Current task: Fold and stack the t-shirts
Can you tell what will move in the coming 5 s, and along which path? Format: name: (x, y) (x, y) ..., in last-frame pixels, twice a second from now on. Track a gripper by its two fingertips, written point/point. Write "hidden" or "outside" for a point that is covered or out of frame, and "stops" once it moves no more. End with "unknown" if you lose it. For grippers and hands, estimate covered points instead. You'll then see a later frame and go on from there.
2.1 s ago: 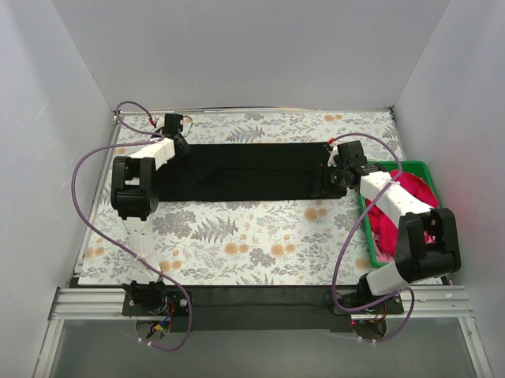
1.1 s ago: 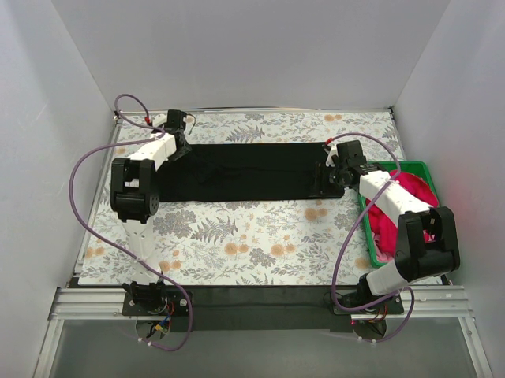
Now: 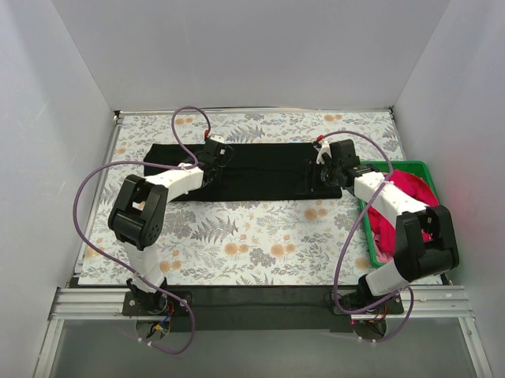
robot's left gripper: (201, 175)/(212, 177) (205, 177)/(208, 178) (209, 183)/(216, 184) (209, 168)/(220, 168) (193, 161)/(197, 159) (199, 154)/(207, 151) (186, 154)/(190, 151) (180, 163)/(187, 159) (192, 162)/(197, 159) (188, 173)/(198, 168) (180, 174)/(193, 166)

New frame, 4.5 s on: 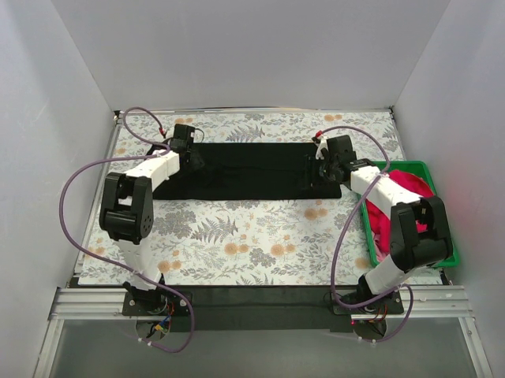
black t-shirt: (243, 172) (244, 174) (245, 176) (244, 181) (242, 193) (247, 204) (249, 205) (245, 206) (238, 207) stops
robot's left gripper: (186, 173)/(198, 166) (180, 175)/(193, 167) (181, 170)/(194, 162) (181, 170)/(194, 162) (183, 162)/(196, 155) (203, 151)/(221, 147) (201, 151)/(219, 143) (204, 165)/(220, 158) (210, 152)/(228, 148) (197, 145)/(214, 138) (204, 166)/(214, 157)
robot's right gripper: (298, 185)/(309, 185) (303, 196)/(315, 195) (303, 212)/(314, 211) (303, 204)/(315, 202) (281, 239)/(292, 234) (253, 271)/(261, 262) (275, 239)/(285, 232) (268, 253)/(276, 246) (238, 261)/(245, 253) (257, 165)/(265, 164) (250, 151)/(256, 153)

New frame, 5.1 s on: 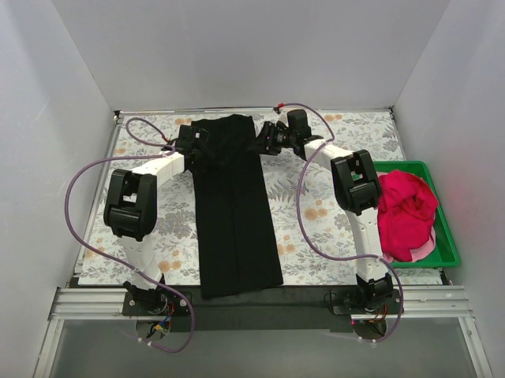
robot's left gripper: (206, 169)/(214, 160) (209, 173)/(212, 170) (204, 173)/(211, 166) (205, 143)/(210, 140) (208, 150)/(215, 147) (214, 149)/(221, 146) (217, 146)/(220, 145) (215, 149)/(221, 147) (210, 142)/(220, 137) (203, 193)/(220, 185) (207, 200)/(225, 193)
robot's right gripper: (248, 149)/(254, 151) (247, 149)/(252, 151) (249, 158)/(255, 161) (256, 167)/(262, 169) (261, 179)/(267, 180) (261, 180)/(267, 181) (262, 181)/(268, 182) (262, 182)/(268, 182) (263, 183)/(270, 183) (261, 212)/(269, 209) (256, 234)/(264, 228)

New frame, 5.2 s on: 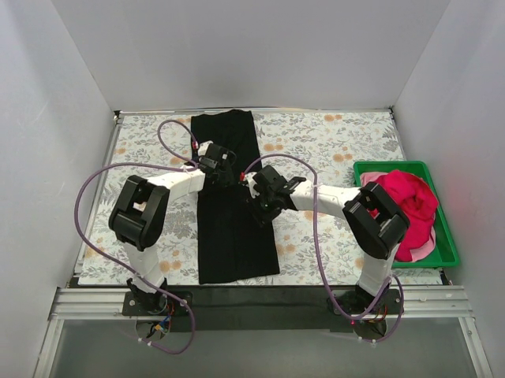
black t-shirt: (234, 198) (234, 196) (234, 194) (234, 191) (234, 191) (234, 192) (233, 192) (233, 185) (232, 178) (232, 172) (232, 171)
robot's left gripper: (211, 189)/(229, 183) (200, 187)/(223, 179) (190, 255)/(216, 243) (191, 269)/(209, 261) (199, 269)/(214, 263) (203, 271)/(212, 268) (208, 278)/(212, 277) (211, 258)/(214, 257) (204, 206)/(207, 205) (201, 191)/(203, 190) (201, 191)/(204, 190)
robot's right gripper: (254, 226)/(262, 220) (262, 217)/(272, 211) (274, 256)/(287, 251) (272, 259)/(285, 257) (273, 259)/(284, 257) (275, 259)/(282, 258) (280, 267)/(281, 267) (276, 236)/(277, 236) (268, 191)/(269, 191) (266, 179)/(267, 178) (266, 180)/(267, 180)

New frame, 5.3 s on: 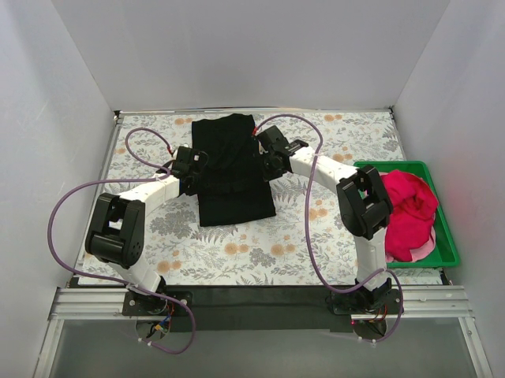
robot's left gripper: (200, 189)/(204, 187) (194, 189)/(205, 185) (206, 186)/(216, 180) (208, 216)/(212, 214) (208, 216)/(212, 213) (207, 213)/(213, 210) (210, 197)/(215, 194) (201, 172)/(206, 169) (195, 169)/(202, 165) (196, 191)/(201, 188) (203, 190)/(209, 185)
robot's right gripper: (265, 180)/(267, 179) (262, 181)/(269, 179) (255, 178)/(262, 176) (251, 193)/(256, 192) (245, 180)/(251, 179) (251, 156)/(259, 154) (266, 177)/(274, 176) (269, 184)/(277, 183) (257, 165)/(264, 164) (255, 169)/(260, 170) (256, 178)/(260, 178)

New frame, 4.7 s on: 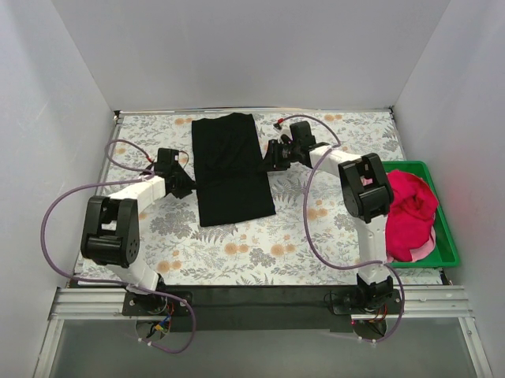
black t-shirt: (232, 171) (232, 171) (233, 172) (233, 172) (233, 172) (233, 172) (233, 172) (233, 172) (233, 173) (238, 185) (252, 207)
robot's left gripper: (192, 192)/(197, 187) (209, 212)/(214, 208) (208, 219)/(210, 216) (199, 215)/(204, 211) (202, 188)/(206, 184) (198, 189)/(203, 185) (211, 228)/(215, 225) (202, 223)/(207, 218) (208, 218)/(214, 214) (213, 238)/(219, 235) (206, 271)/(215, 266)
robot's right gripper: (258, 169)/(263, 170) (255, 196)/(259, 196) (264, 210)/(267, 210) (266, 201)/(269, 201) (254, 167)/(258, 168) (262, 173)/(266, 174) (253, 210)/(257, 211) (263, 213)/(267, 213) (260, 204)/(265, 202) (266, 225)/(272, 223) (283, 259)/(291, 257)

